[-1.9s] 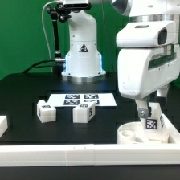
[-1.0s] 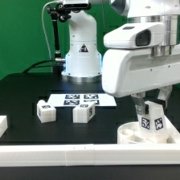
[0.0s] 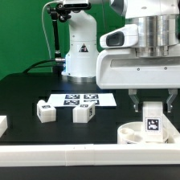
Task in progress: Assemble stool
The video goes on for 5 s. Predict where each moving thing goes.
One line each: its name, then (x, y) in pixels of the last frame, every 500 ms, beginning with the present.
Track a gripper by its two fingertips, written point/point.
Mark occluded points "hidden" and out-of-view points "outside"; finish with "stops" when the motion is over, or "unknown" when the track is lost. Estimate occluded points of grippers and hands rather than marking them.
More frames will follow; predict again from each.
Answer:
white stool leg: (153, 123) (154, 123) (156, 124) (158, 124) (161, 123) (163, 123) (165, 123) (162, 121) stops
round white stool seat: (143, 136) (143, 136) (143, 136) (143, 136) (143, 135) (142, 134) (142, 132) (140, 134) stops
gripper: (144, 111)/(163, 111) (145, 110)/(163, 111) (149, 109)/(164, 112) (157, 110)/(165, 114) (159, 109)/(162, 114) (164, 108)/(162, 114) (173, 108)/(168, 113) (174, 106)/(168, 114) (159, 87)/(162, 94) (158, 88)/(162, 95) (114, 93)/(130, 99)

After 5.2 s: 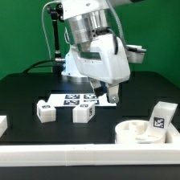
white stool leg: (84, 112) (84, 112) (84, 112) (84, 112) (84, 112) (84, 112) (84, 112) (84, 112) (84, 112) (84, 112) (85, 105)
gripper: (100, 96)/(113, 101) (100, 99)/(120, 106) (81, 100)/(102, 107) (68, 104)/(94, 108) (67, 105)/(93, 108) (63, 107)/(89, 109) (63, 104)/(88, 106) (64, 106)/(89, 108) (68, 110)/(94, 112) (73, 115)/(97, 117) (78, 116)/(91, 117)

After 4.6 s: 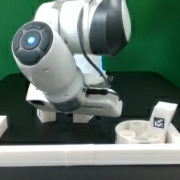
white stool leg: (84, 112) (86, 104) (88, 96) (90, 92) (92, 93) (94, 94) (102, 96) (112, 98) (123, 101) (121, 103) (120, 105)
gripper: (73, 115)/(97, 117) (78, 116)/(91, 116) (77, 110)/(90, 111) (82, 90)/(97, 90) (82, 92)/(97, 92) (87, 91)/(104, 90) (92, 91)/(111, 90) (96, 93)/(115, 92) (115, 86)/(134, 84) (108, 87)/(127, 86) (109, 94)/(127, 91)

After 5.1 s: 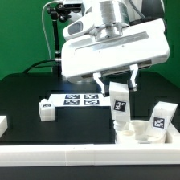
white stool leg: (120, 106) (124, 108) (127, 110) (127, 112) (128, 114) (128, 115) (128, 115) (126, 117) stops
gripper: (110, 94)/(128, 91) (110, 98)/(127, 95) (117, 99)/(135, 95) (117, 100)/(135, 96) (118, 105)/(135, 101) (118, 105)/(135, 101) (119, 106)/(136, 102) (106, 95)/(142, 88) (97, 85)/(134, 78) (102, 90)/(138, 82) (108, 91)/(143, 83)

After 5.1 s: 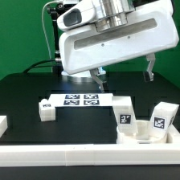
white stool leg: (162, 122) (162, 122) (162, 122) (162, 122) (162, 122) (162, 122) (162, 122) (162, 122) (163, 123) (165, 125) (163, 126)
white stool leg: (125, 117) (125, 117) (125, 117) (125, 117) (125, 117) (125, 117) (125, 117) (124, 119) (124, 119) (130, 116) (130, 113)
gripper: (108, 91)/(144, 82) (119, 88)/(154, 81) (120, 88)/(152, 81) (129, 88)/(151, 80) (136, 92)/(144, 84) (138, 98)/(141, 89) (125, 108)/(128, 97) (122, 110)/(125, 102) (123, 108)/(126, 102) (127, 105)/(138, 100) (124, 103)/(140, 98)

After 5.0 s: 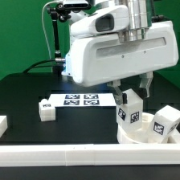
white stool leg: (163, 126) (159, 123) (157, 121) (157, 121) (157, 121) (157, 121) (157, 121) (157, 121) (157, 121) stops
white stool leg: (130, 113) (123, 113) (119, 112) (119, 112) (119, 112) (119, 112) (119, 112) (120, 112) (122, 112) (123, 112) (124, 112)
round white stool seat: (142, 131) (140, 133) (139, 133) (139, 133) (139, 133) (139, 133) (139, 133) (139, 133) stops
gripper: (124, 103)/(140, 98) (124, 102)/(143, 98) (130, 103)/(147, 100) (123, 101)/(157, 94) (122, 101)/(157, 93) (118, 94)/(151, 87) (114, 98)/(144, 89) (105, 101)/(134, 92) (102, 104)/(130, 95) (111, 102)/(126, 98) (112, 102)/(126, 98)

